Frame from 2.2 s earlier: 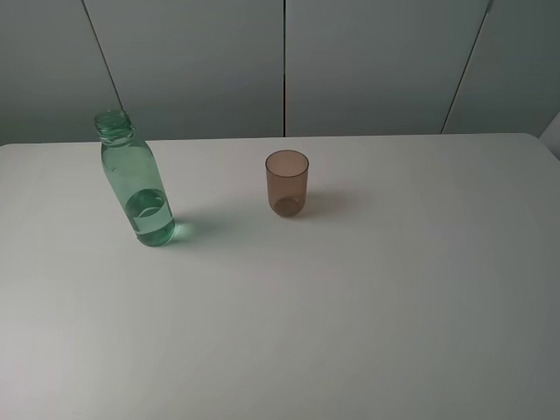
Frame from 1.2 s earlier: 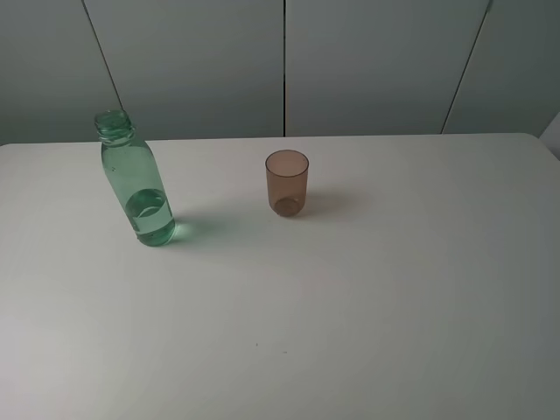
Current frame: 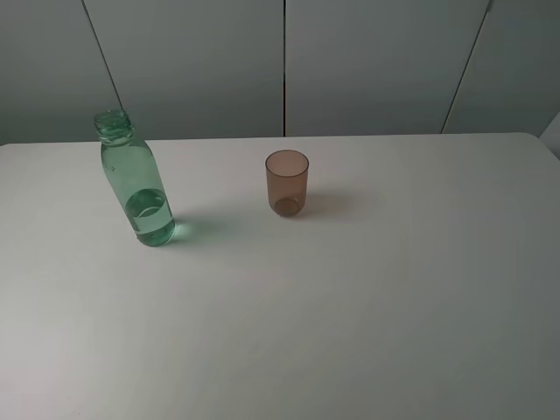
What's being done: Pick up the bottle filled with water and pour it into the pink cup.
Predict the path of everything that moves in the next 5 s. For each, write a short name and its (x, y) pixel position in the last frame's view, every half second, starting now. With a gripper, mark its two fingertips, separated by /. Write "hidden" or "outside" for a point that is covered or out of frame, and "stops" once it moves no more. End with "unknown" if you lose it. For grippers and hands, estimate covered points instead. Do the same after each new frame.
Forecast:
black robot gripper: outside outside outside outside outside (21, 156)/(0, 142) (54, 175)/(31, 159) (72, 200)/(56, 178) (82, 218)/(69, 191) (88, 224)/(76, 190) (101, 218)/(89, 179)

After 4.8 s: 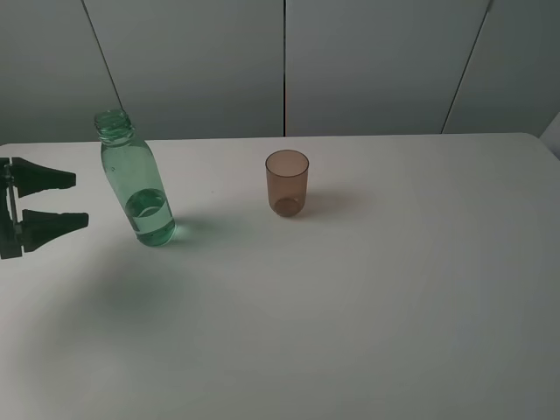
green transparent bottle: (136, 179) (136, 179) (136, 179) (136, 179) (136, 179) (136, 179) (136, 179) (138, 177) (142, 174) (152, 143) (195, 90)
black robot gripper: (88, 220)/(76, 179) (115, 217)/(103, 178) (130, 208)/(118, 173) (142, 210)/(130, 178) (154, 212)/(140, 181) (166, 209)/(149, 179) (173, 207)/(155, 179) (178, 207)/(159, 179) (178, 205)/(161, 179) (187, 177)/(171, 151) (227, 127)/(212, 96)

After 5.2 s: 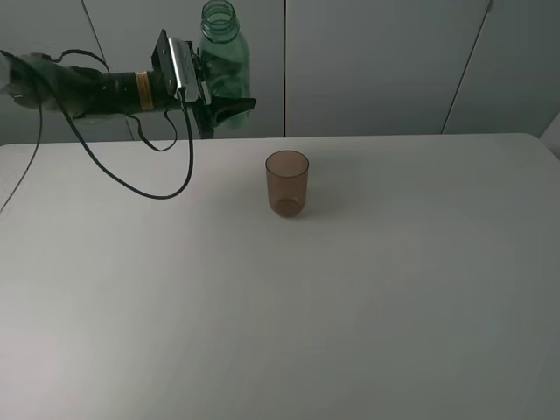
green transparent bottle: (225, 66) (244, 75) (253, 77) (263, 94) (270, 106) (271, 110) (271, 112) (271, 111) (270, 109) (269, 104) (269, 96)
black robot gripper: (255, 103)/(241, 68) (270, 112)/(260, 74) (276, 108)/(267, 70) (281, 116)/(277, 76) (282, 122)/(283, 82) (282, 121)/(284, 83) (282, 118)/(284, 82) (281, 115)/(285, 81) (281, 112)/(286, 79) (280, 107)/(286, 75) (279, 99)/(285, 66)

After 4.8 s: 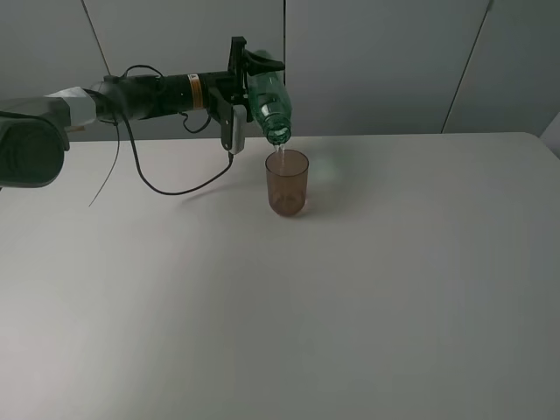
green transparent bottle: (269, 96) (269, 96) (270, 95) (272, 95) (272, 93) (273, 86) (276, 86) (279, 89) (271, 86) (247, 72) (212, 75)
black robot gripper: (279, 99)/(285, 66) (279, 99)/(285, 66) (280, 98)/(287, 65) (280, 97)/(288, 64) (280, 95)/(290, 62) (281, 88)/(291, 54) (283, 89)/(293, 54) (287, 92)/(295, 57) (281, 97)/(282, 60) (265, 98)/(252, 71) (236, 105)/(213, 87)

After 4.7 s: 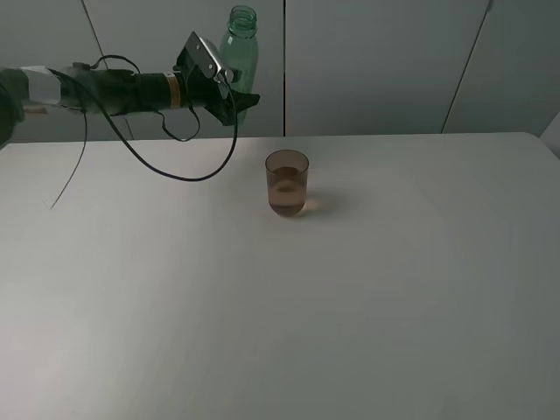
green transparent bottle: (238, 66) (197, 79) (146, 101) (97, 124) (85, 130) (93, 134) (100, 139) (105, 142) stops
black robot gripper: (259, 99)/(242, 75) (224, 108)/(197, 93) (180, 127)/(147, 118) (138, 147)/(101, 140) (126, 151)/(90, 145) (132, 154)/(97, 149) (138, 157)/(104, 152) (143, 161)/(108, 155) (145, 170)/(105, 162) (140, 187)/(101, 178) (93, 173)/(64, 160)

